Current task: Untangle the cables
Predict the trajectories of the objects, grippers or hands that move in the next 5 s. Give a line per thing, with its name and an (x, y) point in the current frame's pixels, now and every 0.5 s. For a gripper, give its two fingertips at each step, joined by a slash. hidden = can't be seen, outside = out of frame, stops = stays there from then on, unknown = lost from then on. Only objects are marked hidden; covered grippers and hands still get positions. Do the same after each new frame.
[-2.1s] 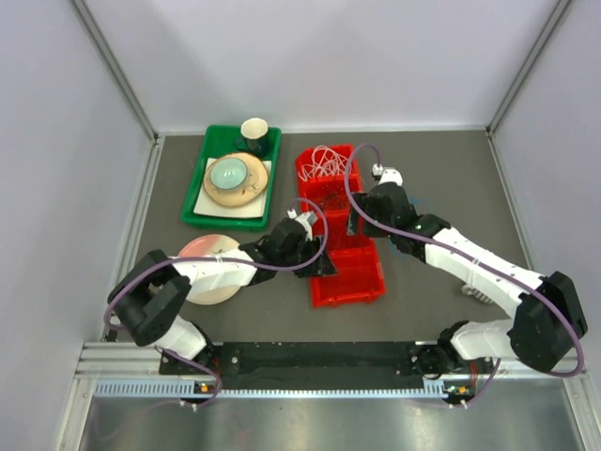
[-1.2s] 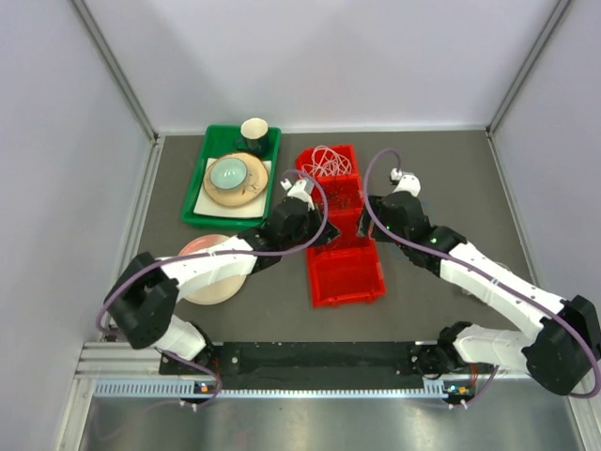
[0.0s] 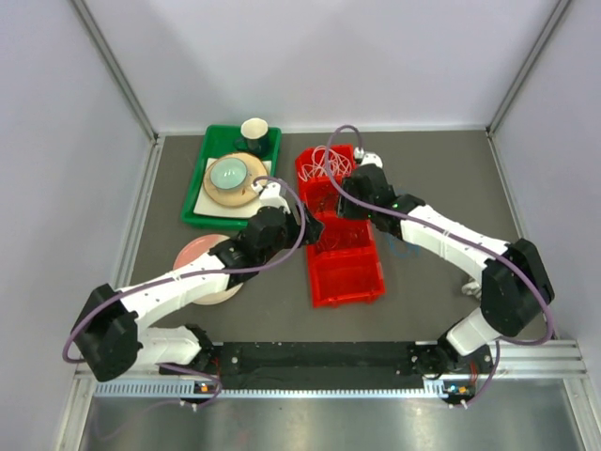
blue cable: (406, 228) (406, 228) (406, 228) (406, 230) (412, 230) (414, 202) (409, 180) (400, 182) (400, 179) (410, 186) (422, 173)
robot's left gripper: (299, 227)/(322, 224) (286, 227)/(309, 222) (282, 223)/(305, 219) (280, 230)/(303, 225) (280, 229)/(303, 225) (279, 229)/(302, 224) (268, 223)/(291, 217) (264, 219)/(287, 213) (261, 216)/(284, 211) (254, 223)/(278, 218) (258, 232)/(282, 229)
robot's right gripper: (337, 209)/(346, 209) (340, 228)/(352, 228) (360, 192)/(392, 197) (391, 221)/(421, 229) (405, 226)/(405, 226) (425, 178)/(425, 178) (397, 177)/(397, 177) (385, 190)/(385, 190) (404, 158)/(404, 158) (414, 173)/(414, 173) (433, 144)/(433, 144)

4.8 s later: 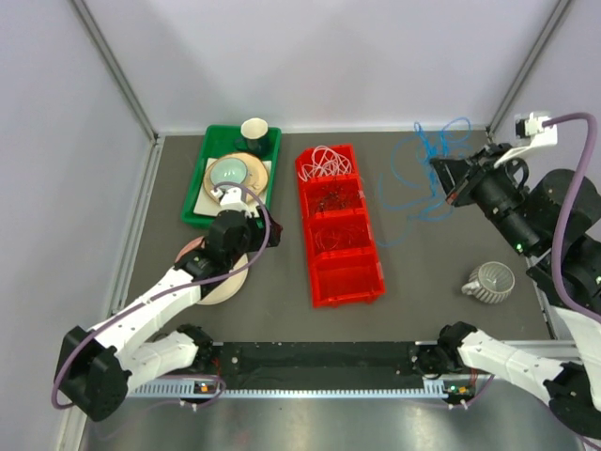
blue cable: (425, 174) (415, 172) (400, 182) (381, 211) (370, 242) (362, 261) (358, 271) (356, 278) stops
robot's left gripper: (256, 230)/(280, 227) (259, 232)/(283, 229) (258, 231)/(282, 229) (258, 231)/(283, 229) (259, 231)/(283, 229) (260, 232)/(284, 230) (260, 234)/(284, 231) (260, 235)/(284, 233) (260, 235)/(284, 233) (261, 236)/(285, 233) (265, 239)/(288, 236)
robot's right gripper: (430, 156)/(430, 156) (424, 134)/(424, 134) (409, 168)/(409, 168) (385, 195)/(385, 195) (374, 234)/(374, 234) (364, 245)/(364, 245) (354, 264)/(354, 264) (353, 266)/(360, 264) (347, 246)/(370, 242) (368, 281)/(391, 280) (367, 286)/(382, 284)

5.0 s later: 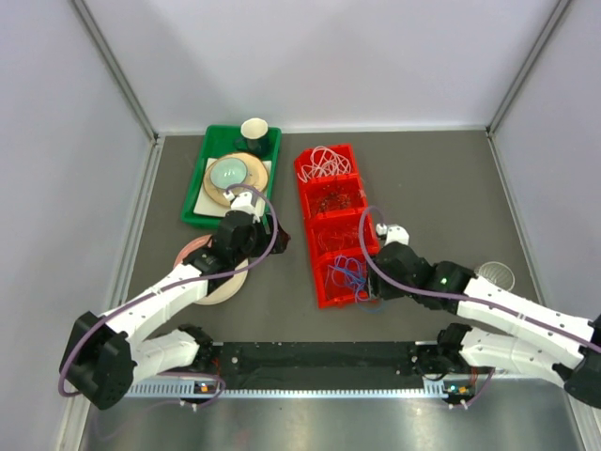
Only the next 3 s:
robot's left gripper: (265, 239)/(288, 236) (266, 239)/(289, 237) (265, 239)/(289, 237) (263, 238)/(286, 235) (262, 238)/(286, 236) (257, 238)/(282, 236) (246, 238)/(272, 234)
robot's right gripper: (366, 287)/(381, 284) (374, 284)/(374, 284) (356, 258)/(356, 258) (366, 269)/(366, 269) (349, 244)/(381, 236) (365, 235)/(396, 233) (392, 231)/(426, 237)

